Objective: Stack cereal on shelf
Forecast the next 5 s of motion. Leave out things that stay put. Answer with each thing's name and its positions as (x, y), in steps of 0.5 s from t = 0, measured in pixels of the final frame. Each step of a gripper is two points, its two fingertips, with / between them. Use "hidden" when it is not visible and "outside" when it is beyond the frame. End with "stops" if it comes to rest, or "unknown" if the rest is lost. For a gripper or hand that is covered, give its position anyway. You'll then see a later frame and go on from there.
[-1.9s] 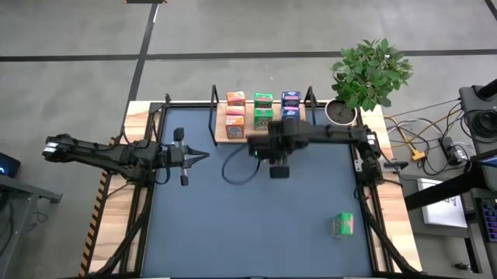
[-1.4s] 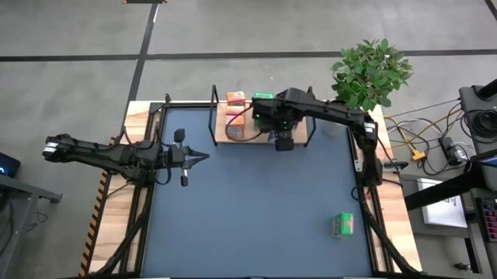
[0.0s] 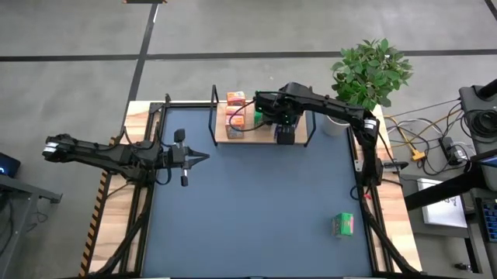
robot's right gripper: (285, 130)/(286, 120) (281, 125)/(282, 121) (281, 126)/(281, 125) (285, 127)/(285, 127) (286, 127)/(286, 126) (281, 126)/(281, 126) (284, 144)/(284, 143) (294, 139)/(294, 138) (295, 135)/(295, 135) stops

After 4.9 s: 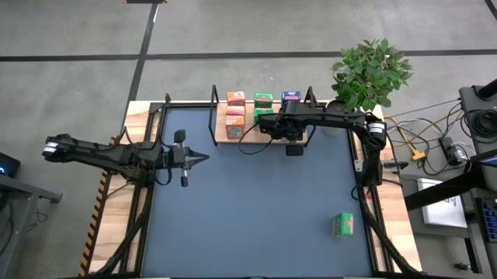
green cereal box: (342, 225) (342, 225) (342, 225) (342, 225) (342, 225) hidden hidden hidden hidden hidden (289, 177)
robot's right gripper: (295, 133)/(295, 133) (296, 134)/(296, 134) (293, 142)/(293, 142) (285, 183)/(285, 183) (323, 230)/(324, 229) (344, 227)/(352, 225) (340, 224)/(357, 221) (341, 222)/(354, 220) (340, 225)/(348, 223) (316, 206)/(324, 204) (280, 176)/(286, 172)

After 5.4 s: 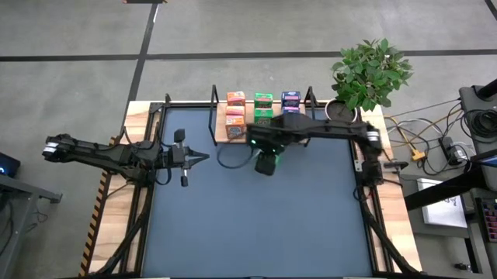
green cereal box: (269, 156) (268, 143) (266, 131) stops
robot's right gripper: (263, 158)/(266, 150) (261, 138)/(261, 130) (262, 134)/(261, 127) (259, 133)/(259, 126) (259, 131)/(259, 121) (261, 131)/(260, 120) (258, 126)/(258, 122) (255, 121)/(255, 121) (258, 122)/(258, 122) (258, 120)/(258, 120) (248, 119)/(248, 119)

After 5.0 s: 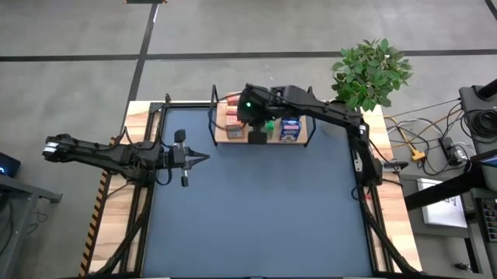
robot's left gripper: (210, 156)/(210, 156) (210, 157)/(210, 157) (210, 156)/(210, 156) (214, 155)/(214, 155) (221, 136)/(221, 136) (210, 149)/(210, 149) (216, 136)/(216, 136) (220, 134)/(220, 134) (207, 137)/(207, 137) (199, 145)/(199, 145) (195, 148)/(195, 148)
robot's right gripper: (248, 119)/(248, 119) (244, 153)/(244, 153) (251, 164)/(251, 164) (256, 141)/(256, 141) (262, 149)/(262, 149) (281, 149)/(281, 149) (296, 146)/(296, 146) (302, 149)/(302, 149) (315, 149)/(315, 149) (324, 148)/(324, 148) (323, 149)/(323, 149)

